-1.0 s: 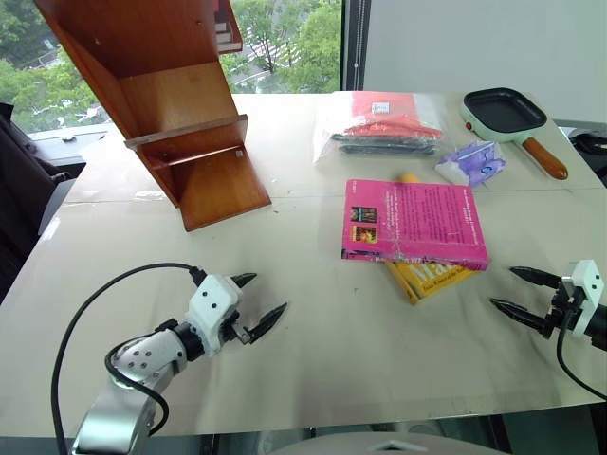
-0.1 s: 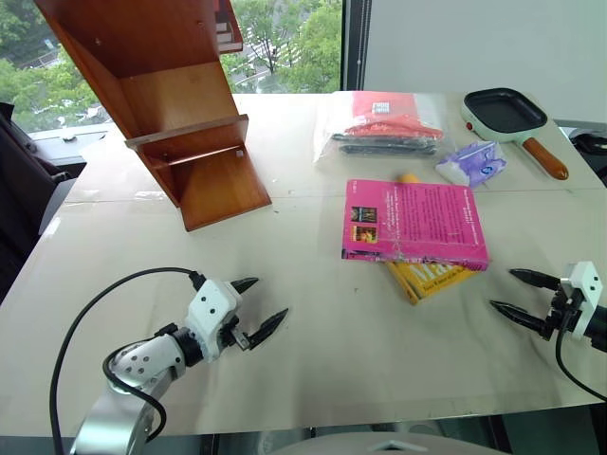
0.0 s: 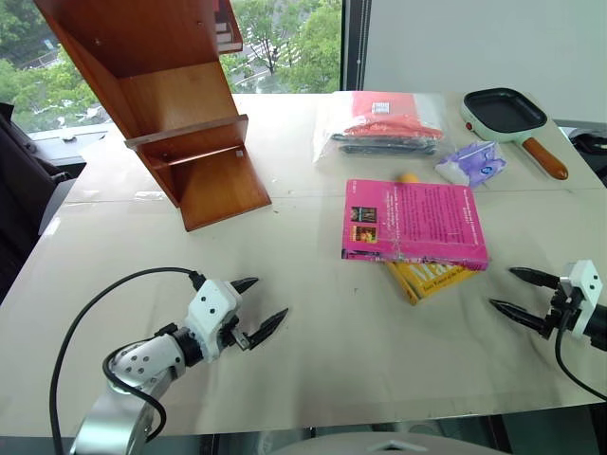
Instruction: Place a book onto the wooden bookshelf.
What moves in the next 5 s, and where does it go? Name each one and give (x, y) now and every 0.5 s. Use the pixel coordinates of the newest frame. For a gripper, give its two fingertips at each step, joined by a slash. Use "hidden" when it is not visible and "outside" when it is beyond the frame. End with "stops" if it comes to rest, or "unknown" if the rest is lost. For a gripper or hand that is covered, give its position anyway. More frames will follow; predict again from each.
pink paperback book: (414, 224) (426, 227) (433, 228) (429, 227) (425, 226) (423, 226) (422, 230) (421, 240) stops
left gripper: (259, 279)/(289, 308) (254, 272)/(283, 303) (251, 255)/(280, 289) (257, 246)/(285, 287) (264, 236)/(290, 284) (264, 229)/(292, 278) (267, 235)/(294, 284) (268, 243)/(292, 292) (266, 249)/(289, 299) (321, 258)/(348, 265) (376, 252)/(383, 246)
right gripper: (507, 269)/(488, 300) (518, 260)/(496, 289) (533, 238)/(508, 263) (496, 208)/(480, 225) (458, 179)/(451, 187) (452, 171)/(450, 175) (470, 190)/(469, 194) (485, 223)/(484, 227) (477, 241)/(477, 246) (523, 236)/(516, 266) (516, 285)/(499, 328)

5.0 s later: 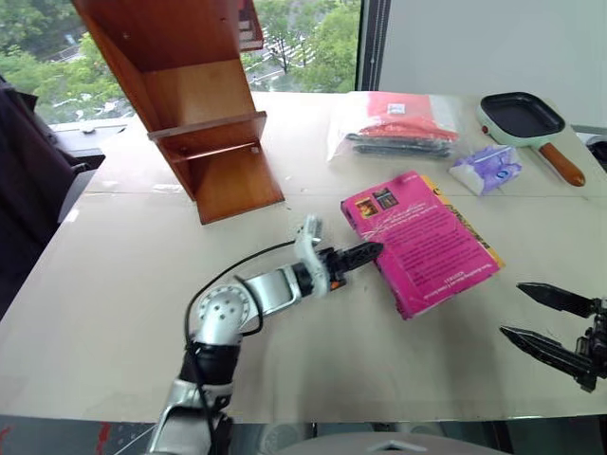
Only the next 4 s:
pink paperback book: (419, 242) (369, 206) (319, 170) (396, 108) (349, 47) (230, 93) (200, 105) (204, 105) (211, 104)
left gripper: (376, 252)/(383, 246) (335, 226)/(343, 219) (295, 200)/(304, 192) (357, 149)/(370, 150) (303, 63)/(315, 44) (214, 98)/(209, 78) (187, 121)/(171, 92) (176, 133)/(140, 79) (159, 128)/(118, 61)
right gripper: (516, 285)/(499, 328) (509, 283)/(492, 327) (502, 281)/(484, 325) (496, 258)/(476, 302) (506, 181)/(489, 224) (467, 159)/(462, 194) (459, 155)/(453, 191) stops

